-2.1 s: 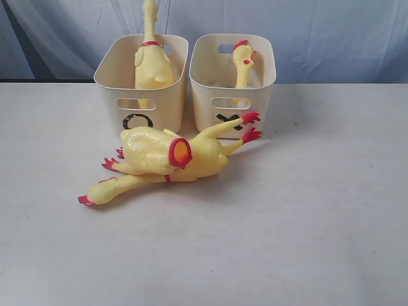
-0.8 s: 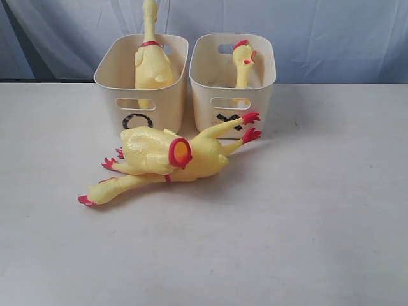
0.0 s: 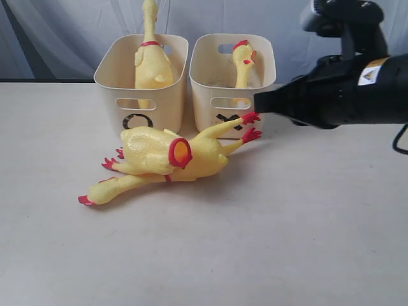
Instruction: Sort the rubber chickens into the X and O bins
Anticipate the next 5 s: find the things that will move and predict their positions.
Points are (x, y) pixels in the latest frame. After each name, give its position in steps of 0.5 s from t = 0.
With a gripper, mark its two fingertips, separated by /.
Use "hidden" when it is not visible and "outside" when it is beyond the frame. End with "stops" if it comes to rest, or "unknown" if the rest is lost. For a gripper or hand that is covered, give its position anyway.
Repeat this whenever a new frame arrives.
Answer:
headless rubber chicken body: (152, 152) (152, 152) (152, 152) (152, 152) (152, 152) (152, 152) (152, 152) (152, 152) (152, 152) (155, 141) (158, 130)
robot's right gripper: (270, 106)/(270, 106) (205, 139)/(205, 139) (165, 146)/(185, 145) (161, 151)/(190, 151) (159, 145)/(186, 146) (160, 147)/(187, 148) (159, 145)/(186, 147) (155, 150)/(183, 152) (156, 151)/(183, 154) (167, 152)/(172, 153) (163, 124)/(167, 124)

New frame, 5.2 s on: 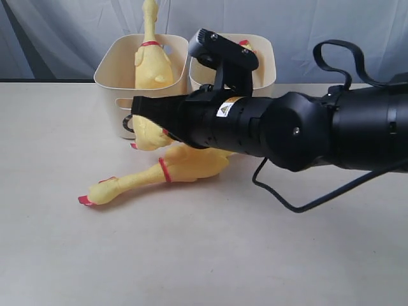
headless rubber chicken body: (159, 126) (160, 90) (161, 54) (167, 26) (188, 27) (210, 28) (223, 39) (226, 62) (233, 73) (240, 83) (242, 87)
robot's right gripper: (162, 117)/(167, 118) (161, 93)/(166, 94) (165, 46)/(170, 48) (174, 14)/(180, 15) (209, 4)/(215, 4) (230, 37)/(234, 35) (212, 44)/(216, 42) (218, 60)/(222, 59) (213, 62)/(228, 58) (212, 42)/(229, 38) (179, 60)/(195, 52)

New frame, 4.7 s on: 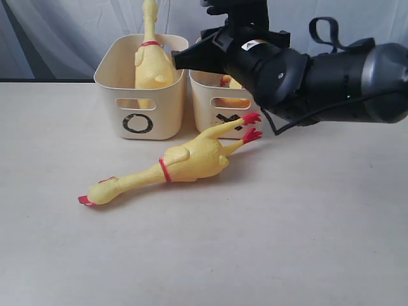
robot's left gripper: outside outside outside outside outside outside outside outside outside outside (81, 118)/(81, 118)
robot's right gripper: (202, 38)/(220, 34) (174, 103)/(187, 91) (176, 119)/(188, 105) (191, 85)/(191, 84) (256, 103)/(256, 103) (316, 110)/(316, 110) (344, 111)/(344, 111) stops

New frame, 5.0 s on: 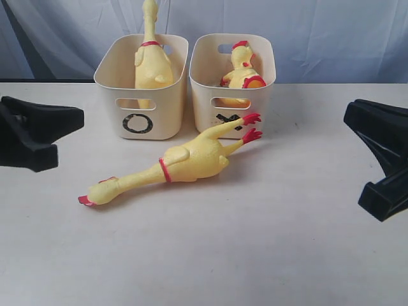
whole yellow rubber chicken: (180, 163) (180, 163) (180, 163) (180, 162) (179, 159) (193, 174) (186, 108) (131, 14) (119, 27) (112, 30) (112, 33)
robot's left gripper: (81, 118)/(81, 118) (110, 132)/(112, 133) (121, 165)/(133, 191) (122, 165)/(132, 191) (126, 175)/(131, 188) (139, 182)/(141, 194) (145, 154)/(148, 165) (97, 60)/(108, 65) (89, 79)/(99, 80) (89, 79)/(99, 80) (85, 79)/(95, 80)

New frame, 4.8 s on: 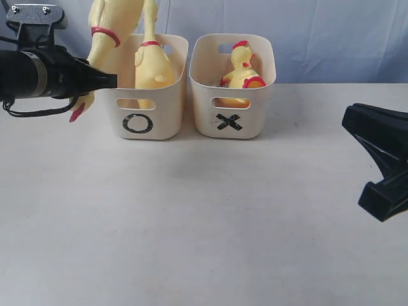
whole yellow rubber chicken: (111, 27) (115, 41) (112, 48) (96, 44) (89, 48) (98, 64) (107, 70) (114, 69) stops
robot's left gripper: (91, 76)/(101, 77) (82, 93)/(93, 94) (87, 83)/(98, 83) (60, 82)/(72, 82) (60, 75)/(72, 74) (75, 88)/(87, 87) (89, 96)/(100, 94) (96, 94)/(107, 92) (91, 52)/(115, 46) (100, 34)/(122, 33) (111, 53)/(131, 53)

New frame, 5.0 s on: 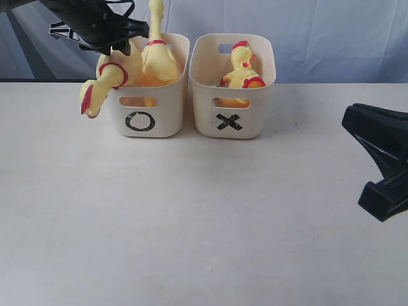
robot's left gripper: (111, 53)/(131, 53) (113, 50)/(133, 50) (89, 35)/(111, 38) (51, 37)/(64, 38) (9, 88)/(23, 89) outside outside outside outside stops
robot's right gripper: (344, 116)/(344, 116) (344, 116)/(344, 116) (344, 116)/(344, 116) (344, 116)/(344, 116) (344, 116)/(344, 116) (344, 116)/(344, 116) (344, 116)/(344, 116) outside outside stops

